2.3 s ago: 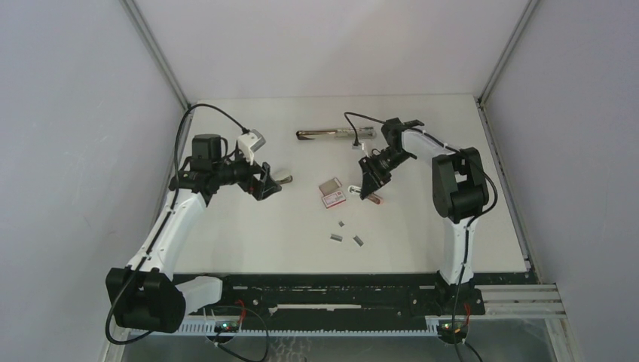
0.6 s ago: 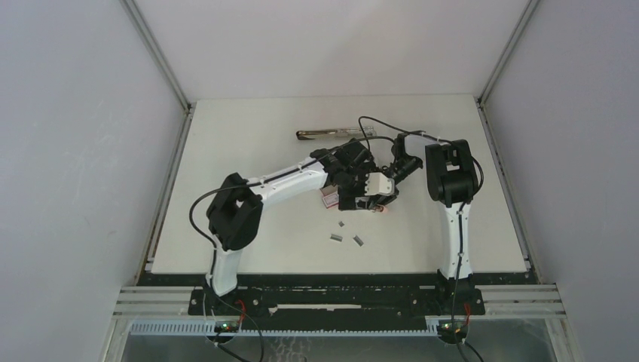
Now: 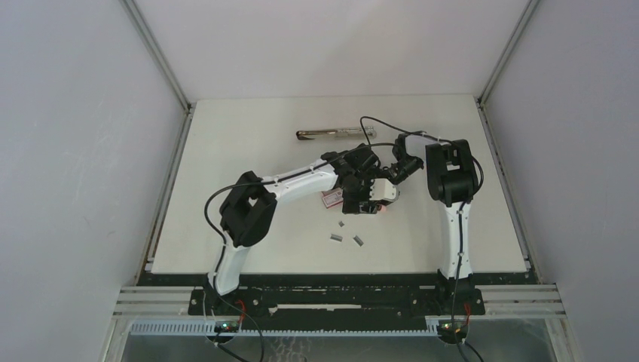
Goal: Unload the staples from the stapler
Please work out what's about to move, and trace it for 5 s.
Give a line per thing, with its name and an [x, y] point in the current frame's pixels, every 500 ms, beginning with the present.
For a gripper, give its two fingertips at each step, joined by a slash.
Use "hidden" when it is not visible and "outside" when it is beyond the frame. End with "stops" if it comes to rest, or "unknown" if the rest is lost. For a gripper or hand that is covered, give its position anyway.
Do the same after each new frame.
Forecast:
small pink stapler: [373, 205] [375, 205] [376, 205] [374, 204] [374, 204] [374, 204] [374, 204] [374, 204] [372, 193] [370, 173] [372, 153]
robot's left gripper: [361, 189]/[358, 213] [361, 189]/[359, 213] [360, 188]/[358, 213] [330, 148]/[336, 177] [255, 156]/[274, 179] [233, 171]/[257, 190] stops
robot's right gripper: [369, 207]/[374, 210] [371, 206]/[378, 210] [378, 202]/[387, 204] [386, 181]/[396, 179] [370, 195]/[378, 184] [370, 210]/[377, 195] [372, 211]/[377, 200] [375, 208]/[377, 204] [376, 206]/[377, 201] [370, 174]/[370, 169] [375, 156]/[375, 151]

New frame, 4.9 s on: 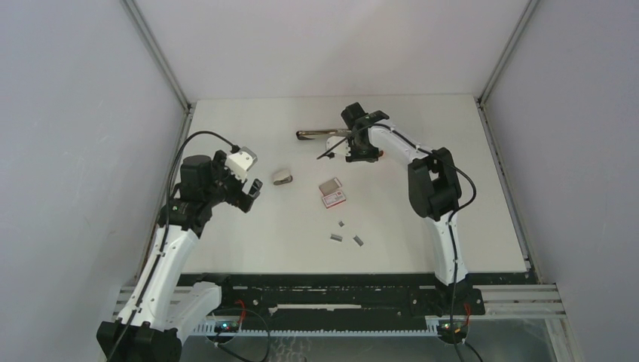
robot's left gripper: [235, 173]/[259, 192] [236, 173]/[259, 192] [237, 173]/[260, 193] [237, 173]/[260, 193] [238, 173]/[260, 193] [239, 173]/[261, 193] [251, 167]/[271, 186] [273, 158]/[288, 176] [280, 164]/[291, 180] [284, 171]/[289, 178] [285, 174]/[288, 178]
robot's right gripper: [374, 159]/[373, 154] [381, 150]/[381, 145] [381, 150]/[381, 144] [381, 152]/[380, 142] [378, 155]/[377, 131] [372, 138]/[382, 109] [382, 146]/[403, 121] [379, 158]/[402, 139] [376, 165]/[396, 148] stops

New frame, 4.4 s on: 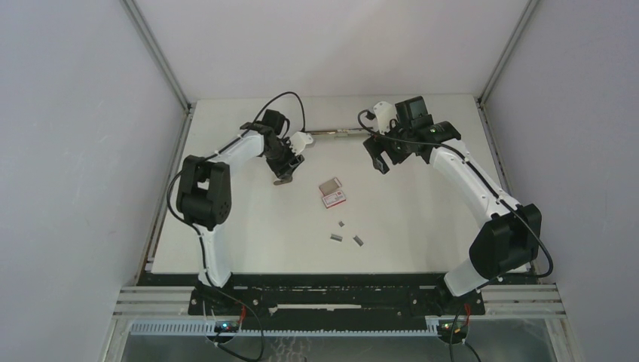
small beige stapler: [283, 177] [290, 175] [297, 173] [308, 187] [318, 202] [321, 204] [321, 205] [322, 205] [322, 203] [322, 198] [321, 193]
robot's left gripper: [283, 169]/[290, 179] [285, 174]/[288, 178] [294, 162]/[297, 167] [311, 183]/[312, 189] [322, 197]/[322, 204] [325, 200]/[324, 207] [325, 200]/[324, 207] [325, 200]/[325, 207] [327, 200]/[326, 207] [325, 195]/[325, 202] [319, 187]/[319, 194]
robot's right gripper: [376, 165]/[395, 149] [376, 166]/[394, 149] [362, 175]/[377, 159] [347, 191]/[353, 183] [334, 202]/[338, 200] [331, 203]/[334, 204] [328, 205]/[330, 206] [326, 208]/[328, 210] [324, 210]/[325, 211] [327, 205]/[328, 207] [331, 201]/[332, 202]

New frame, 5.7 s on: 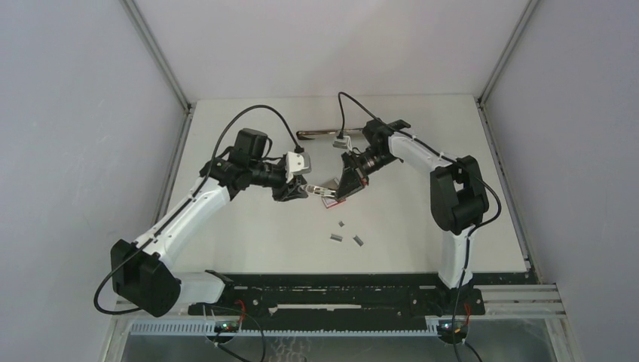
robot's left gripper: [307, 184]/[308, 195] [299, 172]/[305, 201] [302, 177]/[309, 202] [314, 170]/[323, 190] [327, 182]/[333, 195] [330, 191]/[332, 202] [329, 185]/[331, 198] [331, 182]/[333, 194] [331, 188]/[333, 199] stops

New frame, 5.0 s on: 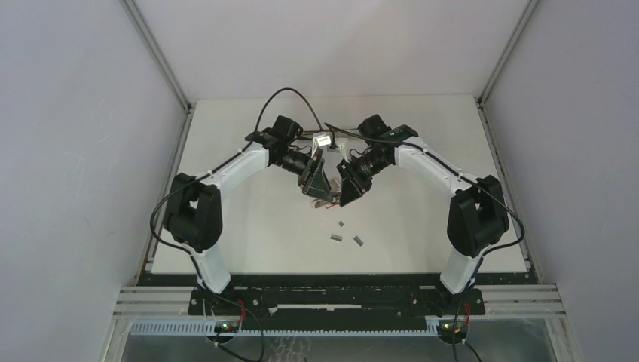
robot's left gripper: [332, 190]/[334, 200] [311, 165]/[317, 183] [316, 183]/[320, 212] [316, 185]/[319, 210] [321, 197]/[321, 204] [318, 198]/[318, 205] [317, 195]/[317, 203] [316, 195]/[317, 202] [317, 188]/[321, 212] [317, 178]/[323, 204] [327, 191]/[330, 207]

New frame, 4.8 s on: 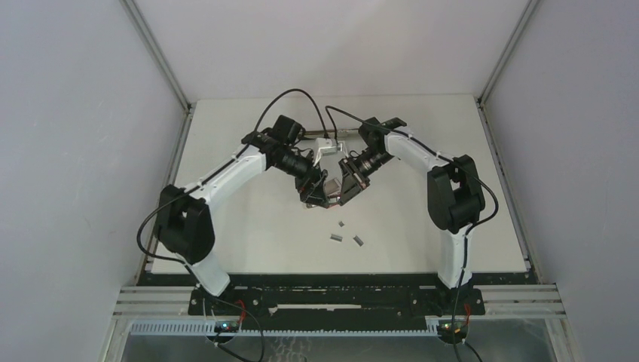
small beige stapler: [321, 201] [321, 201] [321, 202] [321, 202] [313, 199] [301, 199] [302, 205] hidden hidden [303, 199] [303, 205]
robot's left gripper: [325, 187]/[329, 205] [328, 198]/[329, 211] [329, 203]/[328, 209] [329, 203]/[329, 208] [320, 199]/[321, 204] [301, 196]/[305, 201] [298, 203]/[302, 211] [303, 205]/[307, 214] [305, 204]/[309, 212] [299, 192]/[304, 199] [304, 205]/[308, 208]
robot's right gripper: [340, 203]/[340, 203] [340, 202]/[340, 202] [341, 203]/[341, 203] [341, 204]/[341, 203] [344, 200]/[346, 198] [350, 193]/[354, 191] [355, 185]/[359, 183] [356, 185]/[360, 183] [356, 184]/[360, 182] [356, 184]/[360, 182] [352, 188]/[356, 186]

